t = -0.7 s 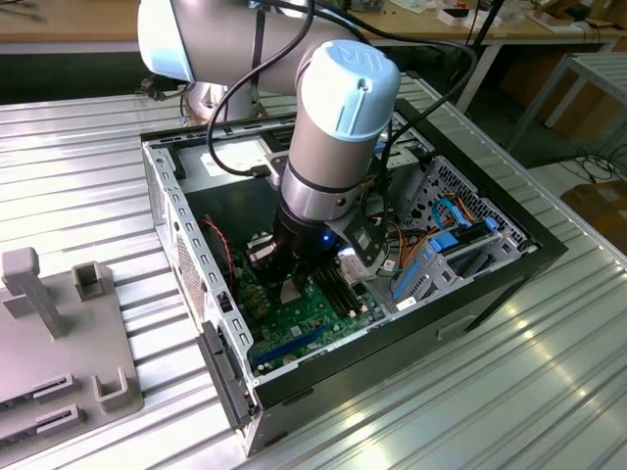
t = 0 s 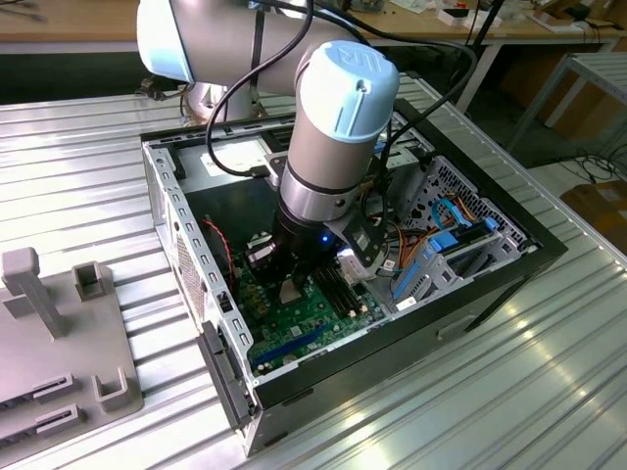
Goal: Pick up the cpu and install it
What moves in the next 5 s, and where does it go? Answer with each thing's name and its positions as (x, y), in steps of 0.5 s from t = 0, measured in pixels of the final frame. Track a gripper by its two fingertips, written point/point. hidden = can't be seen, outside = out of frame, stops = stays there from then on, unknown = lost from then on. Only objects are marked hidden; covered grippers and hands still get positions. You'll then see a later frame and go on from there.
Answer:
gripper: (297, 284)/(275, 291) (297, 284)/(274, 292) (296, 285)/(274, 292) (296, 284)/(274, 292) (297, 281)/(275, 289) (298, 279)/(276, 286) (289, 280)/(285, 281) stops

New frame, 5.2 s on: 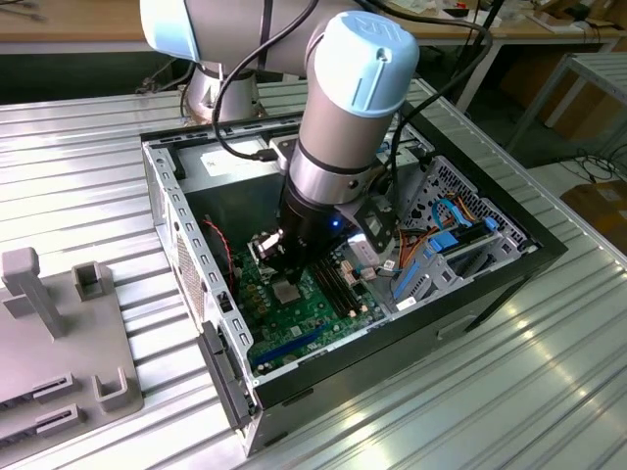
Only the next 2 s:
gripper: (293, 278)/(293, 278) (301, 274)/(301, 274) (303, 265)/(303, 265) (305, 259)/(305, 259) (313, 251)/(312, 252)

